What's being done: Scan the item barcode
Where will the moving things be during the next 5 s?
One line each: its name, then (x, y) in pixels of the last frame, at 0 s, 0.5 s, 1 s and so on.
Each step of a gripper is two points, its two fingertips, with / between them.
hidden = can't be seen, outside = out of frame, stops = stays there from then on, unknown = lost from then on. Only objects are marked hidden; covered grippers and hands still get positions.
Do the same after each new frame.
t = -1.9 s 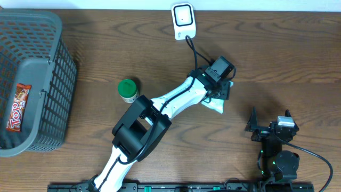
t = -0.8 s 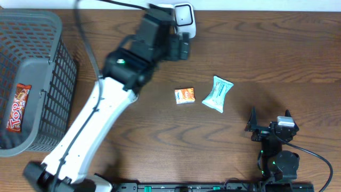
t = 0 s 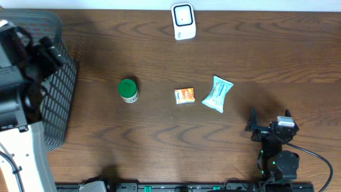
red candy bar: hidden (19, 107) (19, 107) (19, 107) (18, 107) (17, 107) (14, 108) hidden hidden hidden (72, 26)
robot's left gripper: (18, 68)/(51, 48) outside/(28, 60) outside/(10, 77) outside/(26, 96) (14, 108)/(42, 106) (14, 109)/(31, 108) (16, 113)/(17, 113) (35, 107)/(36, 107) (34, 100)/(35, 99) (12, 55)/(13, 54) (73, 24)/(75, 24)

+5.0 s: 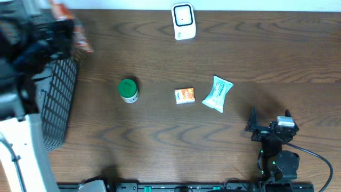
red candy bar: (72, 26) (165, 40) (209, 71) (220, 88) (222, 98) (233, 112) (239, 118) stops
robot's left gripper: (73, 24)/(75, 24) (173, 46)/(174, 46) (212, 77)/(213, 77) (221, 92)/(221, 92) (225, 102)/(225, 103) (224, 102)/(227, 105) (221, 91)/(231, 96) (213, 60)/(235, 74) (188, 43)/(215, 57) (146, 34)/(182, 44) (110, 37)/(151, 42)
robot's right gripper: (254, 107)/(284, 110) (254, 107)/(284, 110) (254, 107)/(284, 110) (254, 107)/(284, 110) (254, 107)/(284, 110) (254, 107)/(284, 110) (254, 107)/(284, 110) (254, 107)/(284, 110) (250, 108)/(279, 110) (246, 110)/(273, 113) (248, 102)/(276, 106)

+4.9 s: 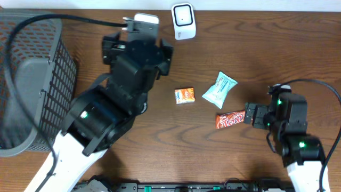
red candy bar: (239, 118) (239, 118) (239, 118) (239, 118) (238, 119) (238, 121) (233, 108) (224, 90) (216, 88) (208, 87) (209, 89)
robot's left gripper: (121, 35)/(160, 41) (95, 41)/(138, 44) (83, 48)/(127, 51) (64, 63)/(110, 66) (64, 68)/(110, 71) (64, 71)/(109, 76) stops
robot's right gripper: (247, 105)/(275, 109) (243, 96)/(270, 100) (247, 103)/(269, 112) (256, 104)/(272, 118) (249, 101)/(265, 115) (242, 110)/(255, 123) (248, 106)/(248, 106) (229, 73)/(229, 73) (216, 74)/(216, 74) (209, 80)/(209, 80) (211, 85)/(211, 82)

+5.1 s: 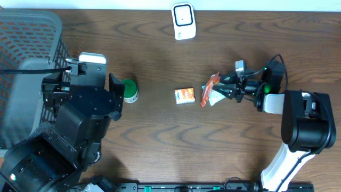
red candy bar: (209, 89) (204, 83) stops
robot's right gripper: (213, 87)/(213, 79) (235, 79)/(237, 65) (220, 71)/(217, 69) (217, 37)/(213, 39) (232, 19)/(227, 27) (209, 25)/(210, 38) (189, 59)/(206, 59) (195, 56)/(219, 56) (193, 56)/(213, 56) (192, 64)/(209, 60) (200, 67)/(208, 64)

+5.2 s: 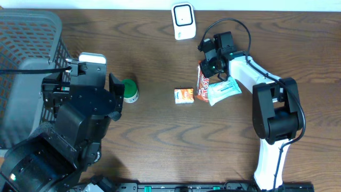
red candy bar: (204, 81) (225, 66) (246, 52) (241, 61) (209, 75) (191, 87) (189, 96) (189, 100) (188, 101) (189, 100) (191, 98)
small orange tissue pack: (184, 96) (184, 96) (184, 96) (184, 96) hidden hidden hidden hidden (166, 114) stops
robot's right gripper: (203, 66)/(203, 66) (223, 51)/(223, 51) (260, 37)/(260, 37) (248, 49)/(248, 49) (207, 62)/(207, 62) (196, 70)/(196, 70) (178, 87)/(183, 86) (174, 104)/(195, 95) (182, 98)/(200, 100) (180, 99)/(191, 101) (190, 100)/(193, 100)

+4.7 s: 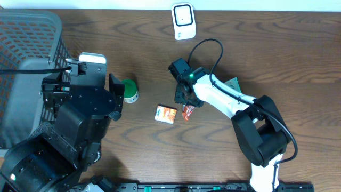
red candy bar: (190, 100) (192, 97) (190, 94) (189, 92) (191, 89) (192, 90) (188, 82) (178, 50) (178, 21) (176, 19) (175, 15)
robot's right gripper: (182, 99)/(193, 101) (192, 100)/(192, 100) (179, 101)/(179, 101) (188, 96)/(188, 96) (190, 92)/(190, 92) (191, 92)/(191, 92) (189, 88)/(189, 88) (181, 43)/(181, 43) (181, 25)/(181, 25) (182, 7)/(182, 7) (177, 18)/(177, 18)

